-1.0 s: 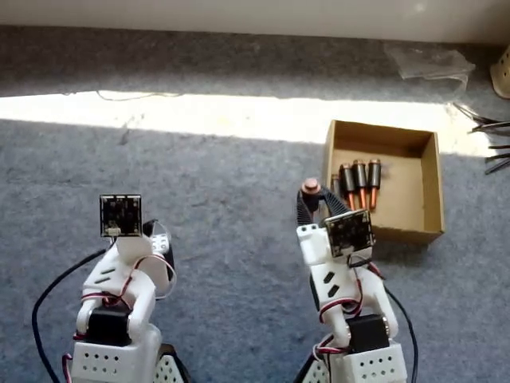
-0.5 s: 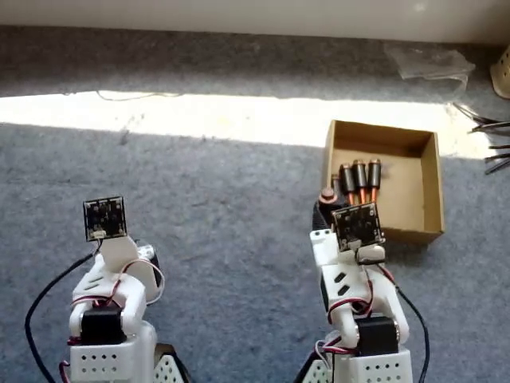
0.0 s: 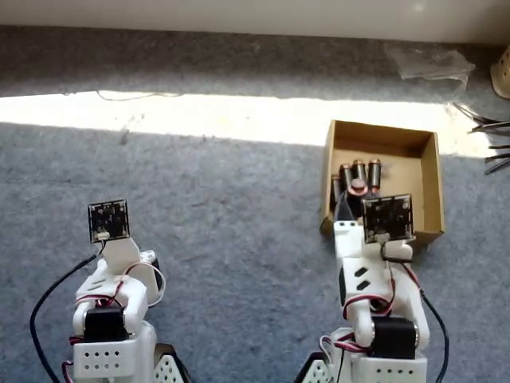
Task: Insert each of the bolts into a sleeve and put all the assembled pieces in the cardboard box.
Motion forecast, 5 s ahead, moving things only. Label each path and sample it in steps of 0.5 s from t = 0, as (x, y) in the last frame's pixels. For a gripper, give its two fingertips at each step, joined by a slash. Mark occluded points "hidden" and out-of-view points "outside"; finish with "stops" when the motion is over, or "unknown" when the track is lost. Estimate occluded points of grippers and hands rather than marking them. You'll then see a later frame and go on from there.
copper bolt with black sleeve: (357, 199) (372, 192) (389, 185) (391, 182) (394, 181) (395, 182) (388, 183) hidden (388, 180) stops
left gripper: (132, 252)/(140, 251) (132, 252)/(140, 251) (132, 252)/(140, 251) (132, 252)/(140, 251) (132, 252)/(140, 251) (133, 255)/(141, 253) (137, 264)/(145, 263) stops
right gripper: (345, 193)/(367, 195) (362, 183)/(381, 185) (382, 173)/(398, 176) (385, 170)/(400, 173) (386, 169)/(405, 172) (389, 164)/(411, 167) (392, 160)/(415, 163) (382, 180)/(404, 182) (367, 228)/(382, 228) (356, 244)/(365, 244) (352, 242)/(360, 243)

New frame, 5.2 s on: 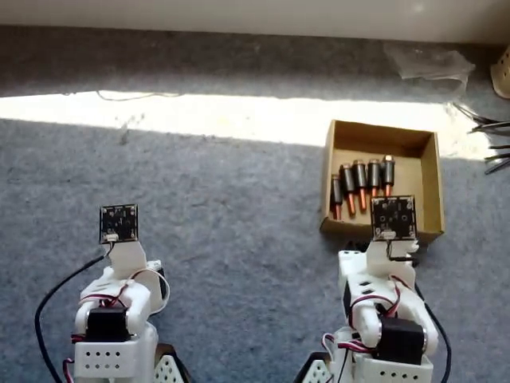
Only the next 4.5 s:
right gripper: (351, 242)/(359, 243) (349, 246)/(356, 247) (347, 246)/(354, 247) (350, 236)/(357, 236) (353, 226)/(360, 227) (347, 234)/(354, 235) (335, 251)/(342, 252) (330, 262)/(337, 263) stops

